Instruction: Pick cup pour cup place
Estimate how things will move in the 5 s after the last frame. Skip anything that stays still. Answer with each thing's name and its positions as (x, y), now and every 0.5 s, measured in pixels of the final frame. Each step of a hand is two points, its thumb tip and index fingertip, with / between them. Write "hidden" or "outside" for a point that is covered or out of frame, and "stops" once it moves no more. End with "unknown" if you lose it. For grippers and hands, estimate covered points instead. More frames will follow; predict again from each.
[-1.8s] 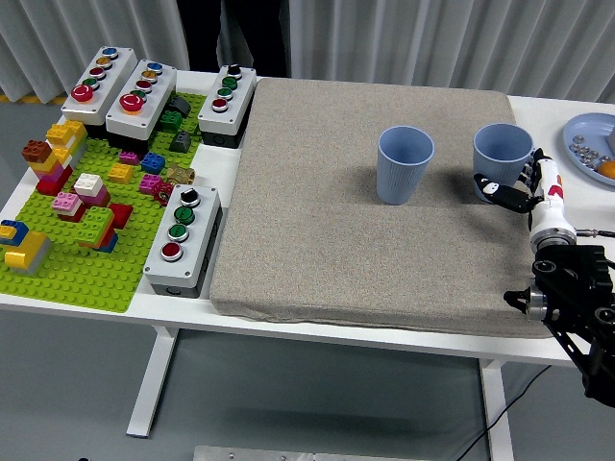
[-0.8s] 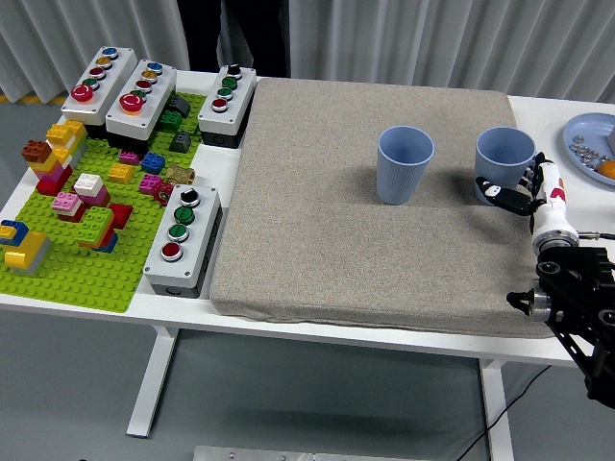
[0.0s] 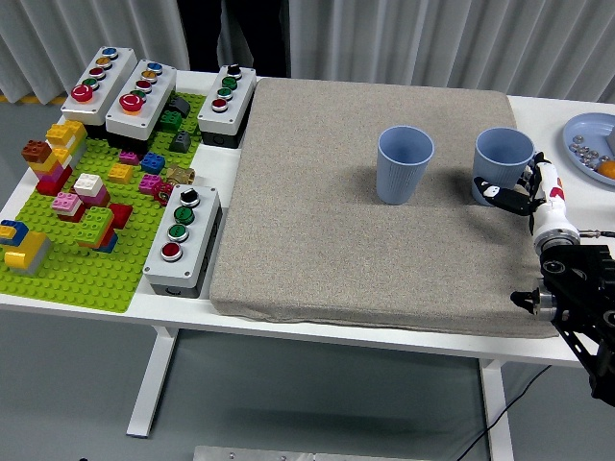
five-fingered robot hand: (477, 181)/(510, 152) (473, 188)/(512, 150) (479, 190)/(521, 148) (486, 190)/(531, 146) (502, 196)/(551, 149) (525, 197)/(578, 149) outside outside outside outside outside

